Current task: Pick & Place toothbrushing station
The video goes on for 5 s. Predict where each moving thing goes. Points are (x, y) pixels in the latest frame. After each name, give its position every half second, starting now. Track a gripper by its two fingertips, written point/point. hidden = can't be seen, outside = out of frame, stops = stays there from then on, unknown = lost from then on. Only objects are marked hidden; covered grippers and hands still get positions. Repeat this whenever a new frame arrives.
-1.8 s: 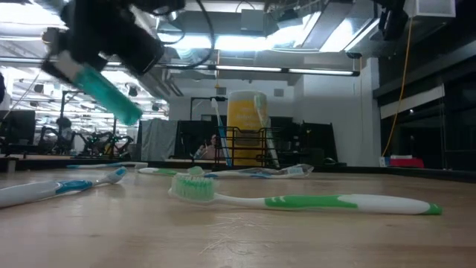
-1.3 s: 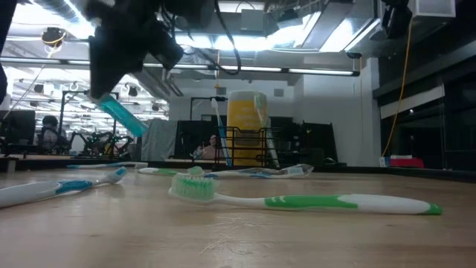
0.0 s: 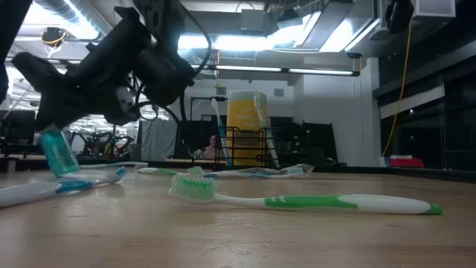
teal mouthwash bottle: (57, 147) (43, 163) (40, 168) (40, 168) (61, 169) (78, 169) (81, 169) (95, 170) (105, 170) (114, 171) (129, 172)
robot's left gripper: (49, 127)/(39, 126) (71, 113)/(55, 112) (31, 100)/(26, 98) (5, 128)/outside (41, 158)/(30, 162) (145, 137)/(145, 136) (83, 150)/(80, 154) (120, 164)/(123, 164) (114, 148)/(115, 150) (112, 165)/(113, 166) (181, 161)/(187, 159)

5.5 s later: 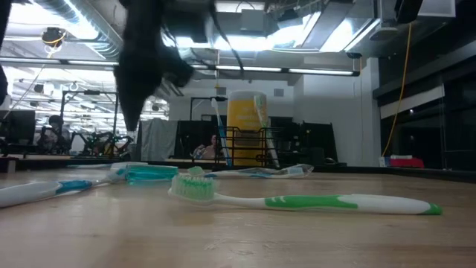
teal mouthwash bottle: (144, 173) (144, 173) (144, 173) (144, 173) (145, 173) (149, 169) (177, 115) (210, 64) (219, 77) (232, 92) (241, 94)
blue and white toothbrush: (51, 189) (51, 189) (51, 189) (51, 189) (51, 189) (46, 190) (29, 193) (19, 194) stops
robot's left gripper: (129, 130)/(129, 129) (127, 131)/(124, 120) (126, 137)/(124, 130) (113, 163)/(106, 161) (120, 176)/(110, 176) (125, 184)/(123, 183) (163, 111)/(161, 106) (191, 58)/(190, 54) (209, 70)/(205, 71) (230, 78)/(225, 82) (233, 82)/(227, 85)

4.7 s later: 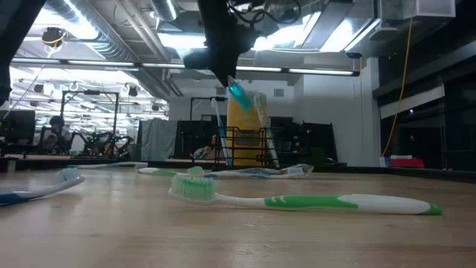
teal mouthwash bottle: (239, 94) (243, 95) (242, 109) (245, 114) (240, 115) (237, 117) (237, 116) (239, 116) (240, 115) (243, 119) (251, 125)
robot's left gripper: (231, 81)/(226, 84) (236, 83)/(231, 87) (236, 99)/(231, 102) (238, 102)/(233, 105) (233, 105)/(228, 107) (231, 105)/(226, 108) (232, 104)/(226, 107) (230, 105)/(223, 108) (234, 103)/(227, 107) (234, 103)/(227, 106) (223, 75)/(217, 80)

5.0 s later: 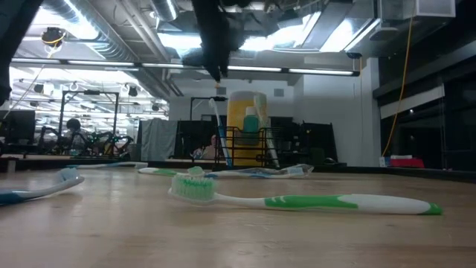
second teal mouthwash bottle: hidden hidden hidden hidden hidden hidden (407, 91) (285, 69) (253, 104) (253, 111) (253, 119)
robot's left gripper: (223, 75)/(217, 80) (194, 10)/(193, 4) outside outside outside outside outside outside outside stops
robot's right gripper: outside outside outside outside outside outside (363, 80)/(367, 84) (277, 58)/(284, 60) (247, 91)/(254, 93) (247, 99)/(254, 101) (248, 108)/(255, 109)

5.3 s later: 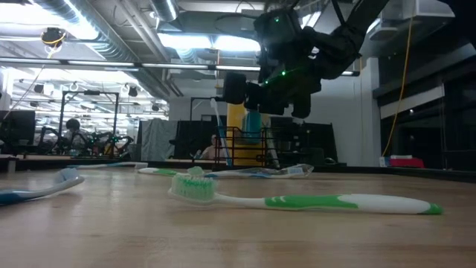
second teal mouthwash bottle: (253, 123) (254, 130) (254, 138) (250, 148) (245, 159) stops
robot's left gripper: outside outside outside outside outside (156, 39)/(158, 30) (247, 102)/(250, 98) (288, 142)/(292, 142) (297, 151)/(302, 150) (292, 164)/(296, 164) (292, 157)/(295, 158)
robot's right gripper: (250, 109)/(257, 111) (250, 118)/(258, 120) (250, 120)/(260, 122) (248, 115)/(260, 118) (249, 58)/(258, 59) (327, 31)/(334, 38) (366, 16)/(372, 29) (392, 1)/(397, 17) outside/(413, 6) outside outside

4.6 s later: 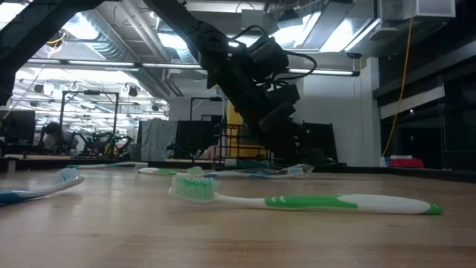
robot's left gripper: (291, 164)/(295, 164) (293, 147)/(297, 147) (290, 136)/(294, 136) (287, 103)/(291, 102) (234, 100)/(238, 97) (223, 138)/(229, 137) (226, 135)/(231, 134) (229, 135)/(233, 133) (222, 141)/(227, 140) (217, 167)/(223, 167) (213, 169)/(219, 169)

